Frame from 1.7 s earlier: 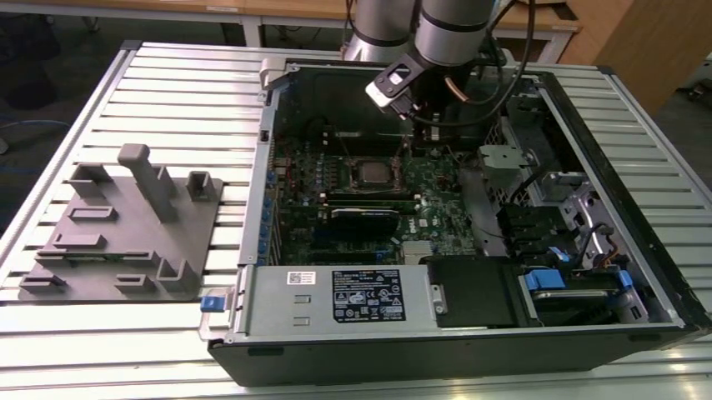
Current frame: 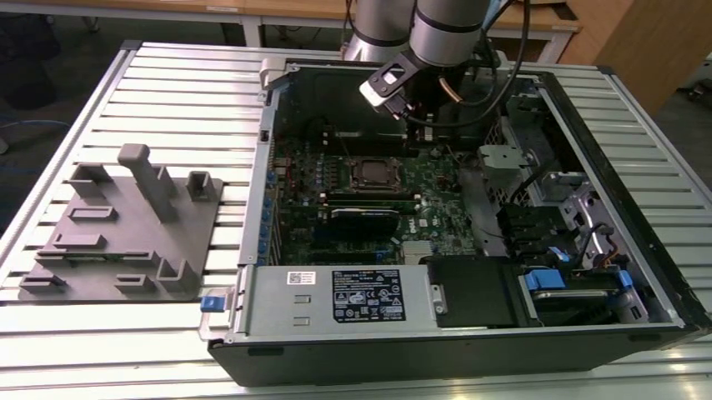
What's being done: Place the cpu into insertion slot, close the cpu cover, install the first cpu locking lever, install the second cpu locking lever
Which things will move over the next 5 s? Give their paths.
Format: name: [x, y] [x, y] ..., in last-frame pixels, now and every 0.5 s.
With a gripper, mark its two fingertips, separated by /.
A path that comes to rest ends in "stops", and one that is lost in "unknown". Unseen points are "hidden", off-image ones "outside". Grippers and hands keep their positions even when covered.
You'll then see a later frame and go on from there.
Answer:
gripper: [409, 161]/[409, 161] [409, 161]/[409, 161] [405, 162]/[405, 162] [402, 162]/[402, 162] [398, 162]/[398, 162] [398, 162]/[398, 162] [395, 162]/[395, 162] [390, 162]/[390, 162] [385, 163]/[385, 162] stops

